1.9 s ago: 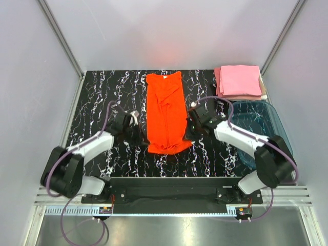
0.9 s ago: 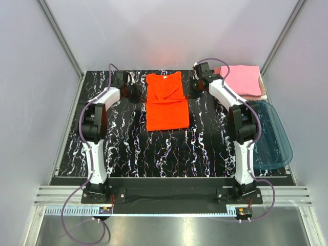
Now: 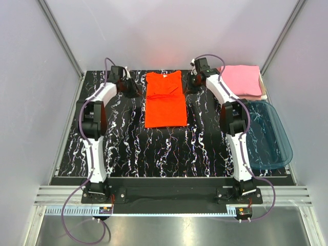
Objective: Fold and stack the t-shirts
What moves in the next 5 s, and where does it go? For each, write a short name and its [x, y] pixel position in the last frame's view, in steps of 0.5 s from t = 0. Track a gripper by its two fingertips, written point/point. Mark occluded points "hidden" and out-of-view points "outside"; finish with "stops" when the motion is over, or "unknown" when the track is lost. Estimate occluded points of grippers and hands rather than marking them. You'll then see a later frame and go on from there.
orange t-shirt: [165, 101] [165, 101] [165, 101] [165, 101] [165, 101] [164, 104] [164, 108] [164, 112] [163, 113] stops
robot's left gripper: [140, 96]/[142, 95] [149, 95]/[151, 94] [142, 94]/[145, 93] [141, 117]/[145, 115] [146, 123]/[148, 123] [148, 124]/[148, 124] [148, 127]/[148, 127] [147, 140]/[148, 140] [145, 146]/[148, 144] [147, 146]/[149, 145] [149, 147]/[149, 147]
robot's right gripper: [184, 94]/[186, 94] [181, 95]/[182, 95] [181, 96]/[184, 96] [187, 112]/[191, 113] [186, 120]/[189, 121] [186, 123]/[186, 123] [188, 128]/[188, 128] [189, 133]/[189, 133] [189, 135]/[193, 137] [187, 135]/[191, 137] [189, 137]/[189, 137]

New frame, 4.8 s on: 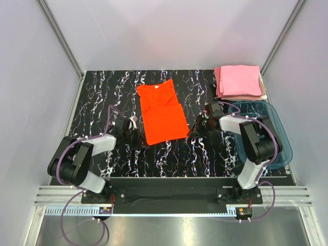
orange t-shirt: [162, 113] [163, 118] [174, 124] [177, 129] [177, 130] [177, 129] [177, 126] [175, 119] [174, 109] stops
robot's left gripper: [149, 146]/[149, 146] [149, 149]/[149, 149] [152, 153]/[154, 153] [160, 163]/[164, 162] [158, 163]/[163, 162] [161, 163]/[161, 163] [164, 147]/[164, 147] [153, 119]/[153, 119] [152, 91]/[152, 91] [150, 89]/[151, 88] [163, 94]/[164, 94]
robot's right gripper: [188, 135]/[189, 136] [192, 139]/[192, 139] [200, 139]/[200, 139] [204, 153]/[204, 153] [204, 155]/[204, 155] [204, 154]/[204, 154] [206, 142]/[206, 142] [199, 115]/[199, 115] [193, 90]/[193, 90] [190, 92]/[193, 94] [189, 95]/[190, 95]

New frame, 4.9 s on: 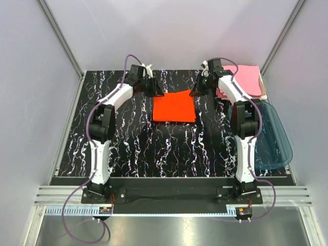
orange t-shirt: [174, 107] [174, 106] [175, 106] [175, 106] [175, 106] [175, 106] [174, 106] [177, 104] [189, 99] [208, 94] [229, 78]
robot's left gripper: [161, 95]/[163, 95] [159, 95]/[160, 95] [160, 94]/[161, 93] [164, 121]/[165, 121] [157, 106]/[160, 106] [154, 122]/[156, 123] stops
robot's right gripper: [190, 95]/[191, 96] [190, 96]/[190, 96] [192, 94]/[194, 95] [189, 114]/[190, 115] [188, 102]/[195, 106] [189, 98]/[198, 100] [188, 98]/[194, 99] [190, 99]/[190, 99] [197, 85]/[197, 85] [211, 80]/[211, 80] [238, 58]/[238, 58]

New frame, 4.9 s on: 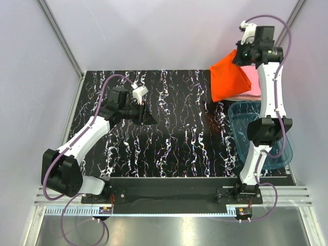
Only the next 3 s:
orange t-shirt: [229, 78] [236, 79] stops
robot's left gripper: [155, 122]/[157, 122] [155, 123]/[157, 123] [156, 125]/[158, 125] [156, 125]/[158, 125] [155, 124]/[158, 125] [139, 91]/[152, 96] [135, 97]/[148, 102]
robot's right gripper: [234, 62]/[234, 62] [252, 67]/[252, 67] [254, 64]/[254, 64] [257, 59]/[259, 59] [256, 60]/[268, 63] [216, 73]/[229, 79] [220, 96]/[234, 102]

